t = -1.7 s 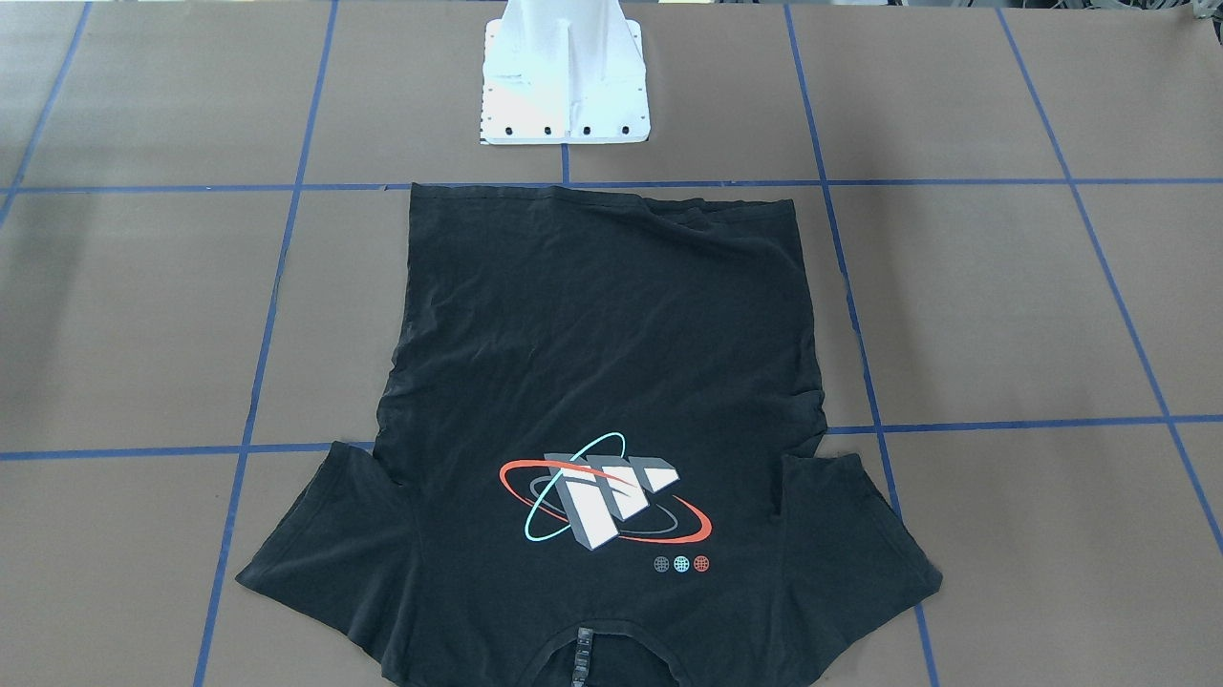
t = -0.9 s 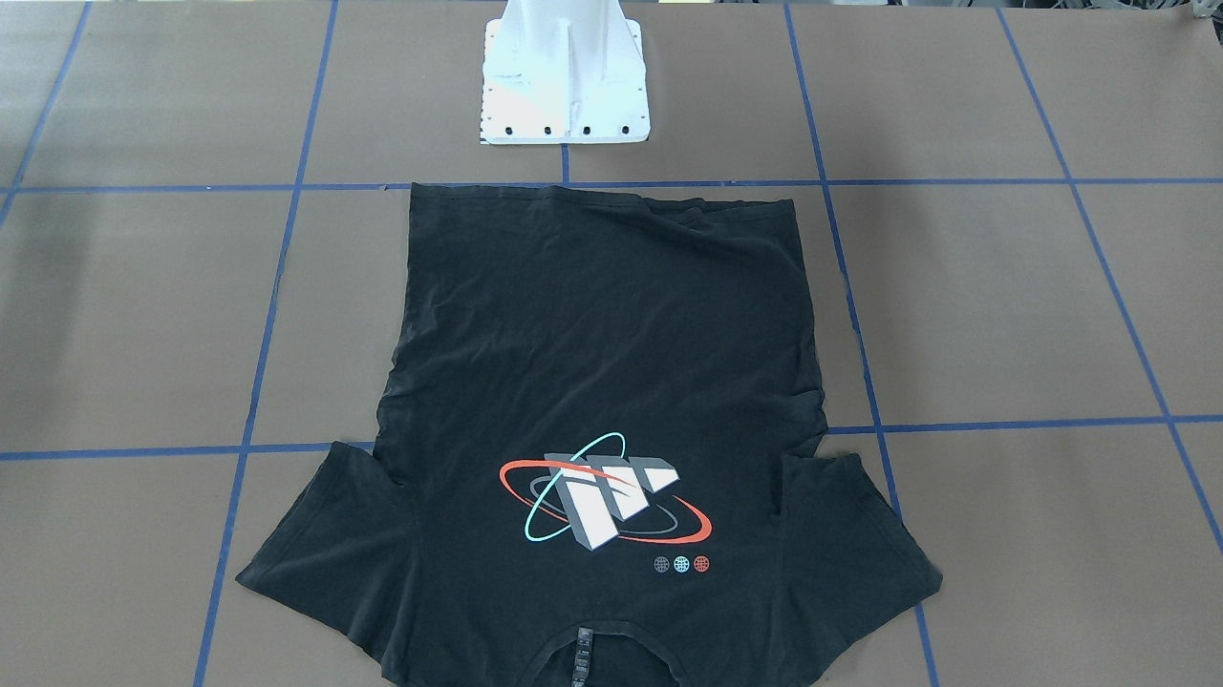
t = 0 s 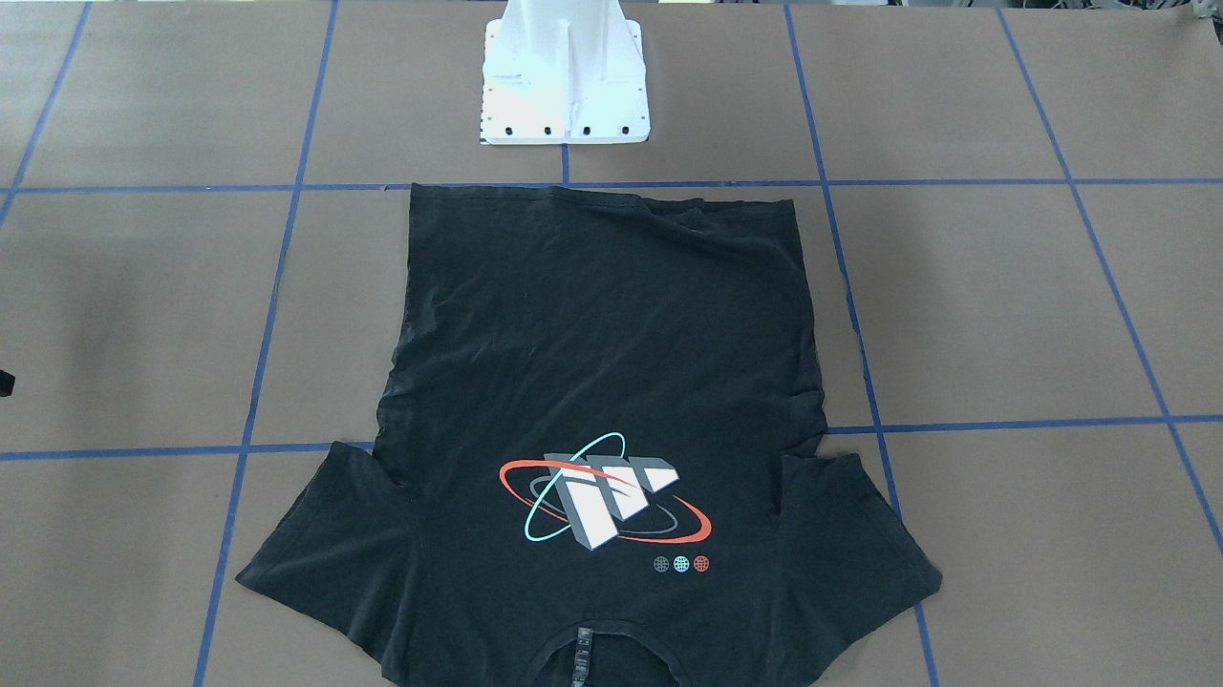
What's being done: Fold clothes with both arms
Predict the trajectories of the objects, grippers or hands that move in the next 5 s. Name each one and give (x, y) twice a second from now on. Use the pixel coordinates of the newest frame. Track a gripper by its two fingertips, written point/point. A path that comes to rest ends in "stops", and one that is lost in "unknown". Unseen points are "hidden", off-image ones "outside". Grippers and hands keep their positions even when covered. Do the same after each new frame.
robot's left gripper: outside outside outside/(1173, 425) outside/(1168, 434) stops
robot's right gripper: (4, 386)/outside (104, 451)/(21, 483) (233, 503)/(152, 542) (275, 553)/(196, 594) (291, 559)/(222, 593) (282, 562)/(227, 589) (275, 568)/(237, 586) (268, 577)/(257, 582) (285, 581)/(284, 582) (420, 533)/(420, 533) (522, 540)/(521, 541)

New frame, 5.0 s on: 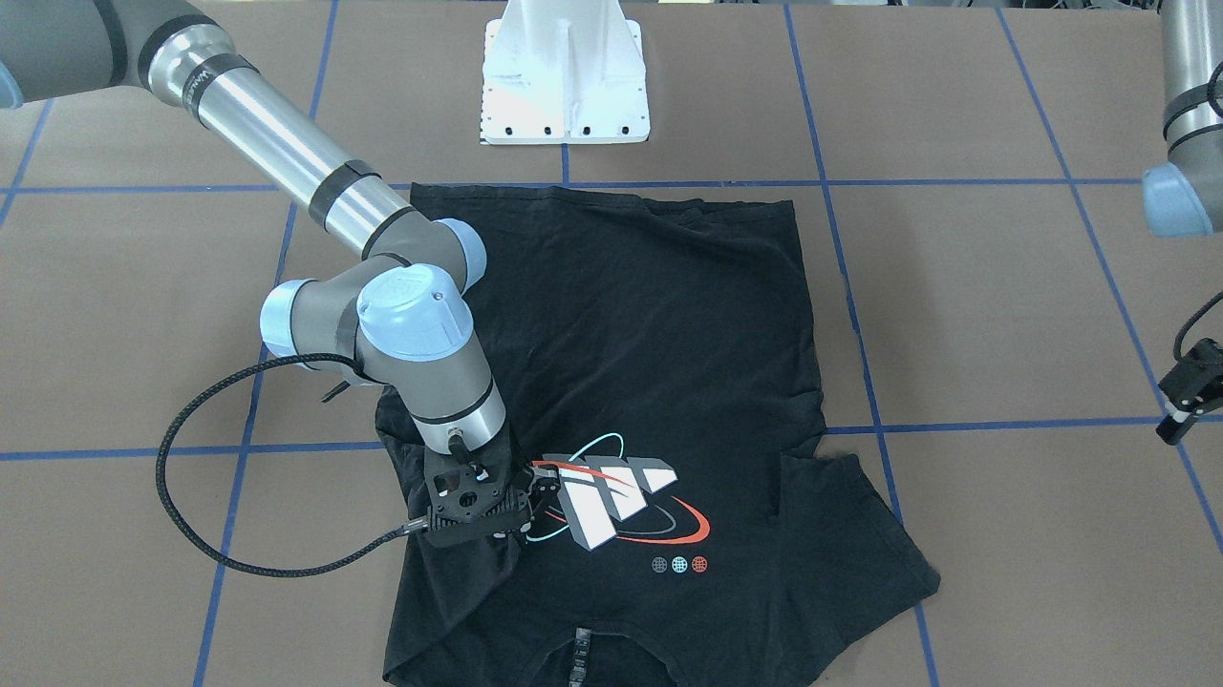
robot's left gripper: outside/(1167, 439) outside/(1168, 445) (1172, 519)/(1095, 507) (1037, 566)/(967, 562) (968, 571)/(907, 568) (946, 573)/(894, 571) (944, 574)/(899, 574) (942, 578)/(901, 577) (937, 580)/(901, 580) (925, 582)/(908, 582) (908, 586)/(908, 586)
robot's right gripper: (521, 541)/(521, 541) (516, 554)/(515, 555) (586, 507)/(537, 517) (588, 421)/(509, 440) (544, 379)/(466, 400) (532, 383)/(454, 403) (528, 385)/(450, 406) stops

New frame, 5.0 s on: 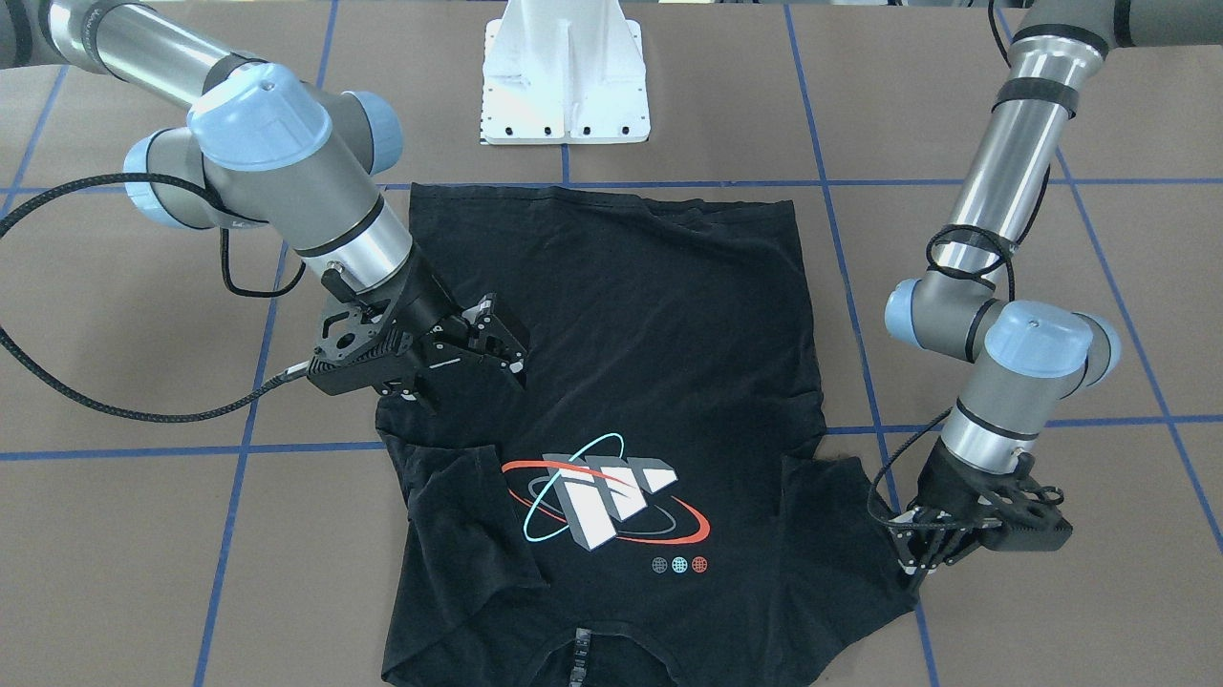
robot's left gripper: (907, 586)/(907, 586) (827, 572)/(827, 572) (711, 588)/(711, 588) (656, 577)/(655, 578) (687, 569)/(638, 578) (749, 503)/(688, 506) (838, 392)/(786, 391) (888, 327)/(841, 316) (893, 315)/(847, 299) (893, 292)/(847, 271) (892, 288)/(846, 265)
robot's right gripper: (520, 388)/(442, 409) (517, 387)/(440, 407) (508, 387)/(431, 407) (493, 387)/(416, 407) (490, 386)/(413, 406) (478, 364)/(405, 382) (449, 305)/(386, 314) (429, 233)/(375, 245) (435, 191)/(385, 205) (447, 177)/(398, 191) (450, 174)/(406, 187)

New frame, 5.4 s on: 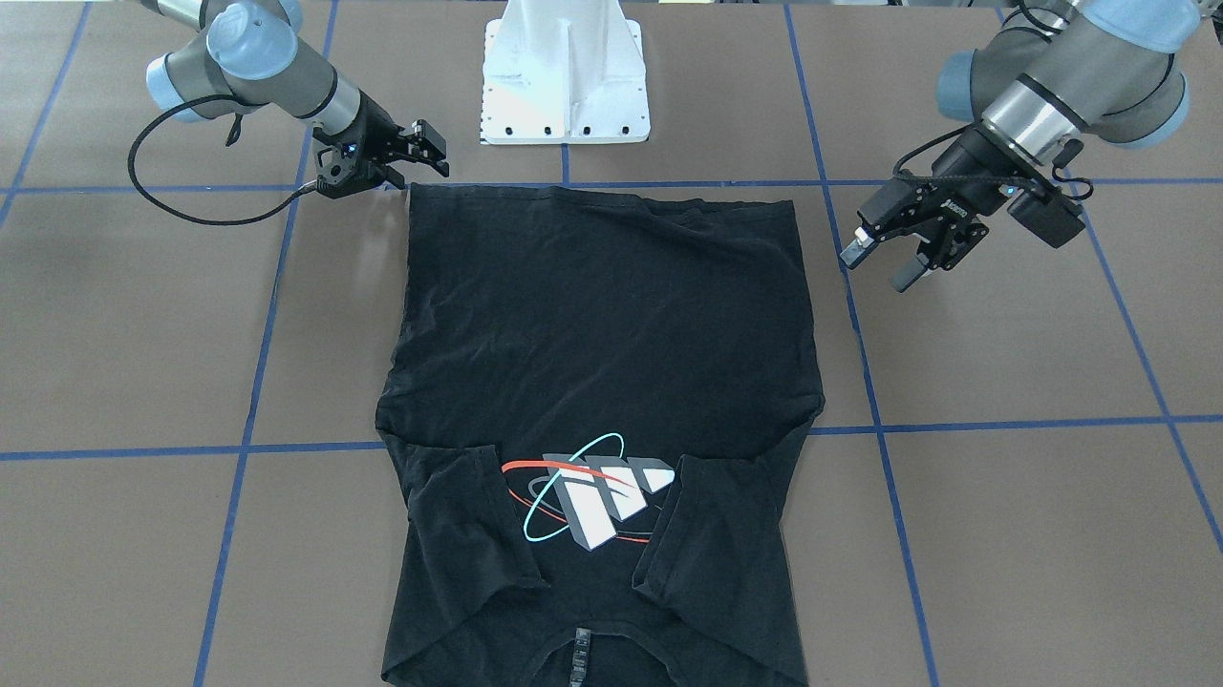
robot's left gripper: (892, 288)/(846, 265) (893, 289)/(847, 267) (895, 292)/(848, 270) (895, 292)/(848, 271) (894, 291)/(848, 269) (894, 290)/(848, 267) (914, 273)/(870, 253) (905, 230)/(864, 211) (840, 211)/(803, 199) (808, 212)/(770, 205) (802, 211)/(764, 206)
robot's right gripper: (448, 175)/(407, 187) (445, 177)/(407, 187) (438, 184)/(418, 189) (432, 187)/(423, 190) (431, 189)/(420, 192) (427, 190)/(426, 190) (434, 180)/(433, 181) (448, 167)/(447, 168) stops

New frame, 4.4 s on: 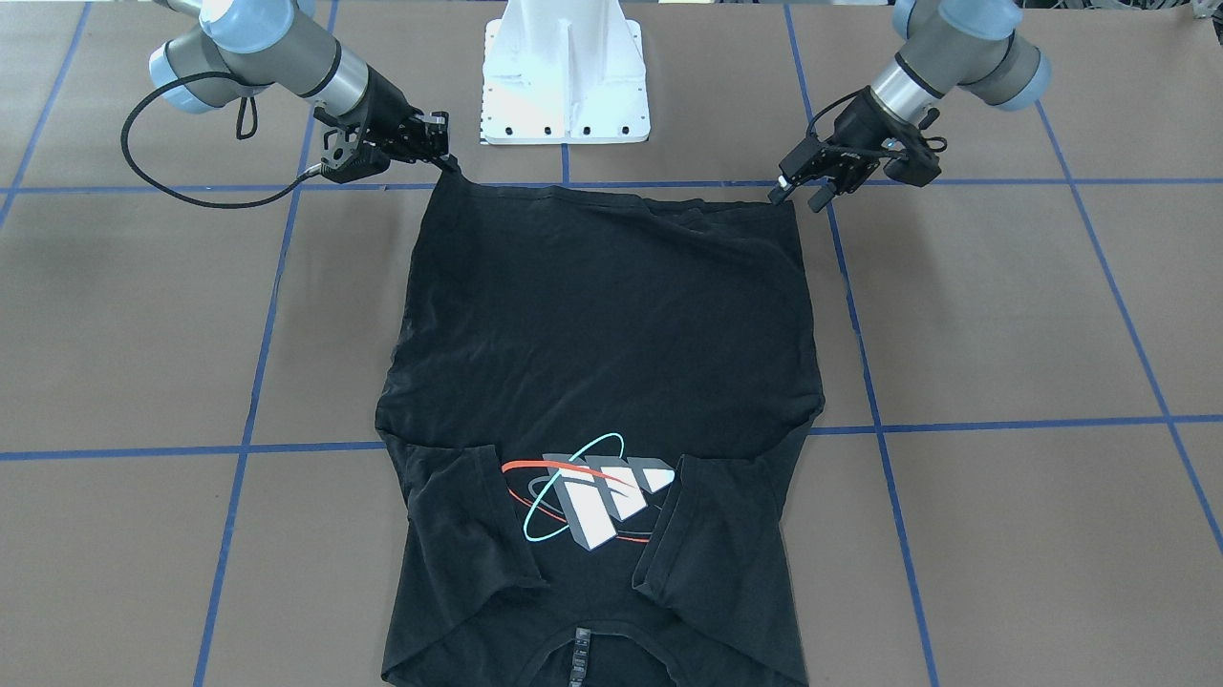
black printed T-shirt: (598, 445) (598, 445) (598, 445) (598, 445) (598, 445) (598, 445) (598, 445) (598, 444) (598, 443) (592, 410) (585, 376)
robot's left gripper: (809, 211)/(772, 204) (803, 212)/(765, 206) (797, 208)/(758, 204) (794, 207)/(754, 203) (793, 205)/(753, 201) (792, 205)/(753, 202) (785, 207)/(754, 204) (776, 210)/(764, 209) (767, 201)/(766, 201) (770, 180)/(769, 180) (754, 141)/(752, 141)
robot's right gripper: (455, 169)/(454, 170) (457, 169)/(455, 169) (456, 168)/(454, 169) (454, 169)/(453, 169) (454, 170)/(453, 170) (454, 170)/(453, 170) (452, 170)/(451, 171) (452, 170)/(450, 171) (451, 169)/(450, 169) (441, 155)/(441, 156) (410, 112)/(409, 112)

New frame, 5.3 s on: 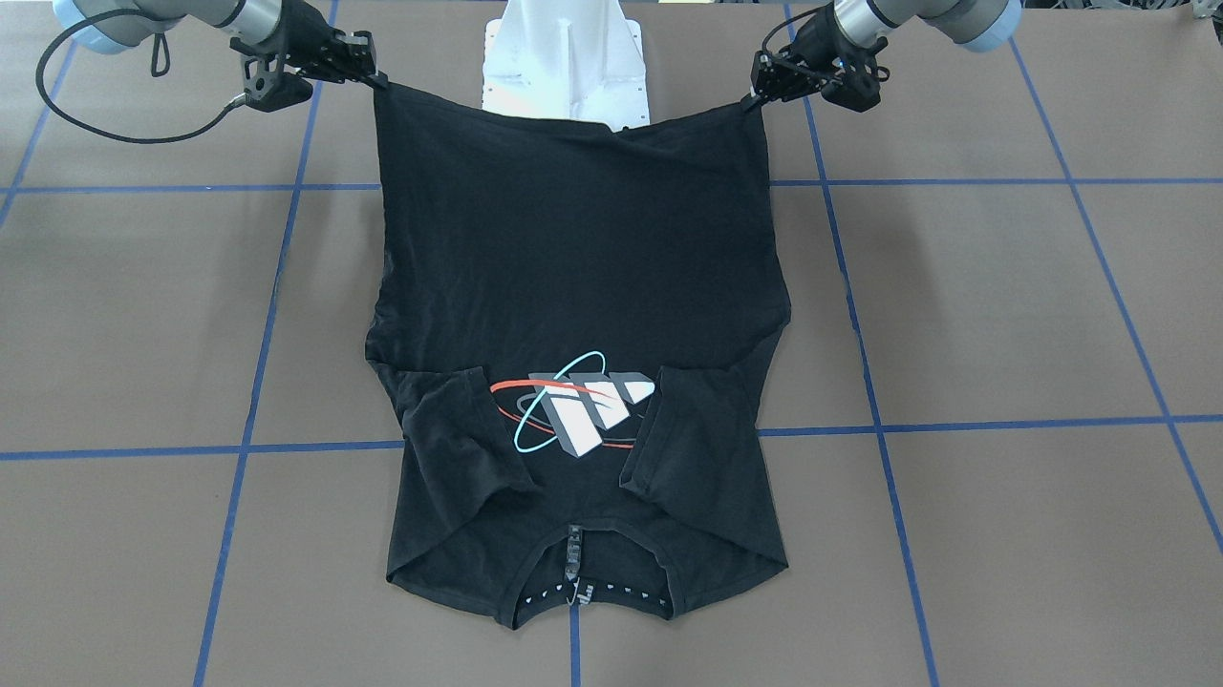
black printed T-shirt: (581, 357) (574, 316) (577, 328) (578, 348) (579, 368) (581, 388) (582, 408) (584, 418) stops
robot's left gripper: (744, 110)/(743, 109) (736, 67)/(735, 67) (741, 103)/(739, 103) (778, 145)/(776, 145) (809, 156)/(808, 155) (833, 226)/(832, 225) (837, 320)/(835, 320) (831, 387)/(829, 387) (841, 432)/(840, 432) (844, 441)/(842, 441) (825, 446)/(824, 446)
robot's right gripper: (387, 87)/(386, 88) (363, 67)/(362, 68) (401, 127)/(400, 128) (380, 194)/(379, 195) (316, 263)/(315, 264) (327, 309)/(326, 309) (320, 341)/(320, 341) (328, 385)/(327, 386) (336, 418)/(336, 419) (338, 445)/(337, 445) (356, 454)/(355, 454)

